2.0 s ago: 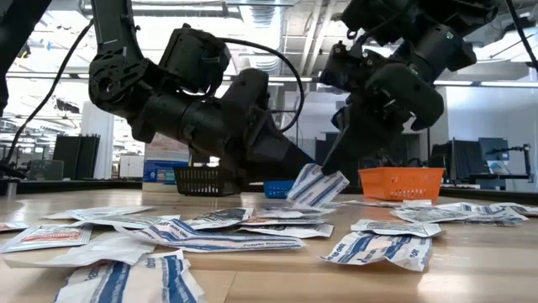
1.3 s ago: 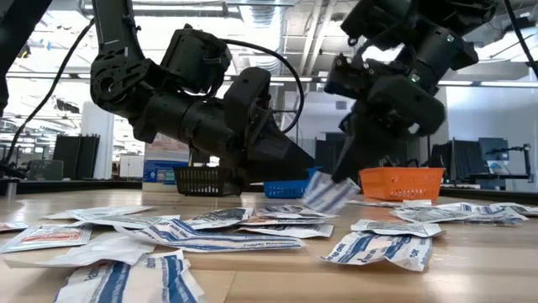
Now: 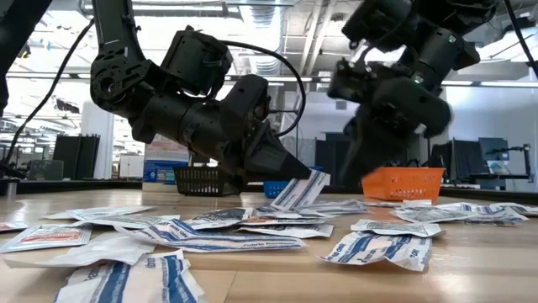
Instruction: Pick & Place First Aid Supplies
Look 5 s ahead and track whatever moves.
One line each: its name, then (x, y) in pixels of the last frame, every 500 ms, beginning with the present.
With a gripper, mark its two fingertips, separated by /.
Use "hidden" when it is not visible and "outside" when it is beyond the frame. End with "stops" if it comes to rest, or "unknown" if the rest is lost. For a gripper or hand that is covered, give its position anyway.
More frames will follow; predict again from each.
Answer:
blue-striped bandage packet: (300, 190) (298, 169) (280, 138) (275, 157) hidden hidden hidden hidden hidden hidden hidden
blue-striped bandage packet: (331, 208) (331, 208) (331, 208) (331, 208) (331, 208) (330, 208) (322, 202) (311, 175) (300, 148) hidden hidden
left gripper: (310, 174)/(308, 177) (305, 148)/(303, 150) (284, 123)/(282, 125) (282, 138)/(278, 140) (290, 130)/(279, 137) (304, 121)/(299, 133) (288, 141)/(288, 162) (283, 146)/(282, 162) (278, 152)/(277, 162) stops
right gripper: (339, 181)/(356, 184) (352, 196)/(358, 197) (345, 191)/(354, 193) (331, 183)/(350, 185) (332, 187)/(349, 190) (334, 206)/(344, 211) (329, 200)/(336, 202) (317, 168)/(322, 170) (305, 137)/(309, 139) (298, 134)/(301, 137) (300, 138)/(303, 142)

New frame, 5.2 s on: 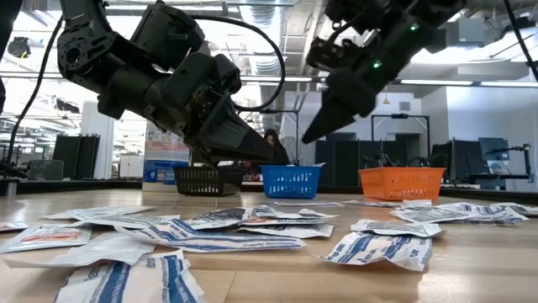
flat bandage packet: (308, 204) (308, 203) (307, 203) (305, 187) (302, 163) (299, 162) (300, 164) (306, 166) (310, 166) (311, 165) hidden
blue plastic basket: (290, 181) (290, 181) (290, 181) (290, 181) (290, 181) (290, 181) (290, 181) (295, 181) (298, 181) stops
right gripper: (303, 140)/(306, 143) (309, 164)/(313, 167) (316, 188)/(320, 190) (318, 185)/(322, 187) (313, 159)/(316, 160) (308, 159)/(311, 160) (305, 161)/(309, 162) (306, 170)/(311, 171) (306, 168)/(310, 168) (306, 171)/(311, 171) (306, 167)/(311, 167)

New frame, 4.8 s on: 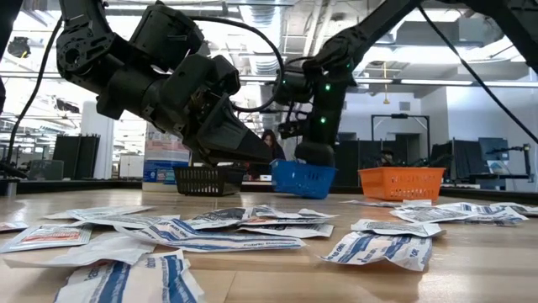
thin white bandage packet: (373, 204) (373, 204) (373, 204) (373, 204) (373, 196) (331, 139) (301, 142) (303, 162) hidden hidden hidden
right gripper: (309, 185)/(314, 185) (301, 139)/(305, 140) (346, 156)/(353, 157) (370, 187)/(378, 188) (375, 200)/(381, 200) (329, 143)/(332, 144) (299, 136)/(303, 138) (307, 155)/(312, 157) (315, 168)/(321, 170) (310, 173)/(315, 174) (303, 160)/(308, 161)

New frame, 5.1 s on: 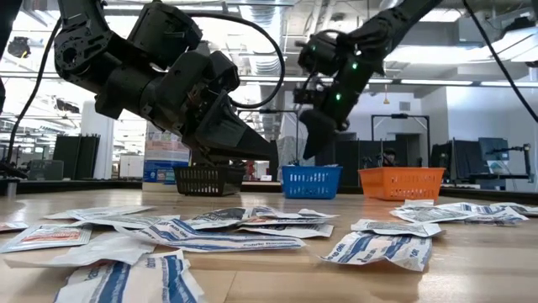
left gripper: (272, 152)/(271, 161) (272, 152)/(271, 161) (272, 152)/(271, 161) (272, 152)/(271, 161) (272, 152)/(271, 161) (269, 167)/(266, 174) (265, 182)/(261, 188) (261, 196)/(256, 201) (270, 204)/(265, 208) (269, 202)/(265, 206) (276, 190)/(271, 196)
right gripper: (303, 157)/(308, 159) (308, 181)/(314, 182) (309, 180)/(315, 181) (310, 179)/(315, 180) (310, 178)/(315, 178) (318, 163)/(323, 165) (325, 148)/(331, 151) (333, 133)/(339, 137) (309, 167)/(319, 172) (277, 184)/(288, 194) (269, 195)/(283, 207)

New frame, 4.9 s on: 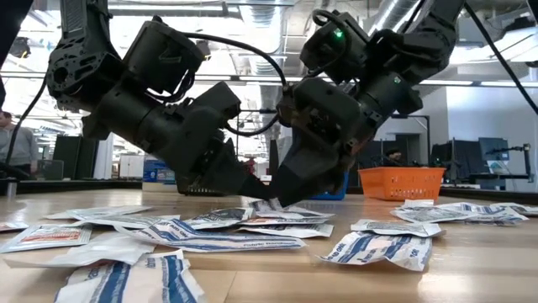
blue-striped bandage packet: (274, 208) (274, 210) (278, 189) (304, 133) (319, 160) hidden hidden hidden hidden hidden hidden
dark-printed wipe packet: (219, 218) (219, 218) (219, 218) (219, 218) (219, 218) (219, 218) (219, 218) (219, 218) (221, 215) (233, 200) (244, 184)
left gripper: (274, 194)/(269, 199) (283, 175)/(280, 180) (284, 172)/(281, 177) (288, 159)/(284, 166) (288, 159)/(284, 166) (288, 159)/(284, 166) (270, 167)/(266, 167) (253, 176)/(248, 168) (241, 181)/(236, 169) (250, 175)/(246, 168) (259, 169)/(256, 167)
right gripper: (269, 194)/(283, 207) (268, 200)/(281, 207) (278, 179)/(283, 182) (308, 116)/(312, 119) (319, 137)/(325, 140) (319, 107)/(325, 112) (332, 93)/(348, 104) (346, 79)/(372, 95) (356, 68)/(390, 88) stops

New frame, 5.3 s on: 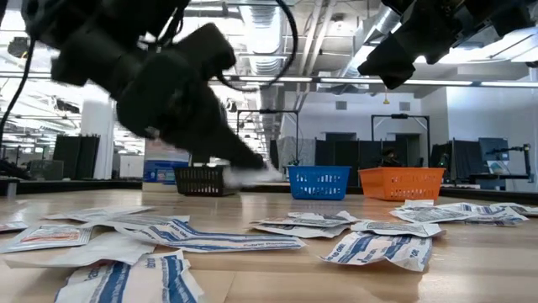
dark-printed wipe packet: (251, 175) (229, 158) hidden hidden hidden hidden hidden hidden hidden hidden hidden
plain white packet: (99, 212) (99, 212) (99, 212) (99, 212) (99, 212) (99, 212) (117, 210) (161, 193) (231, 138) (250, 119) (251, 119)
left gripper: (265, 165)/(262, 167) (234, 149)/(232, 150) (225, 144)/(217, 143) (236, 132)/(223, 131) (231, 117)/(223, 117) (156, 171)/(162, 167) (131, 203)/(141, 199) (170, 187)/(173, 184) (230, 120)/(231, 118) (244, 105)/(245, 103) (245, 105)/(246, 103)
right gripper: (356, 69)/(390, 89) (354, 74)/(389, 91) (353, 76)/(389, 92) (353, 77)/(389, 92) (353, 77)/(389, 92) (354, 79)/(390, 93) (354, 80)/(390, 94) (349, 82)/(377, 95) (311, 93)/(315, 103) (262, 102)/(265, 113) (240, 112)/(244, 117)

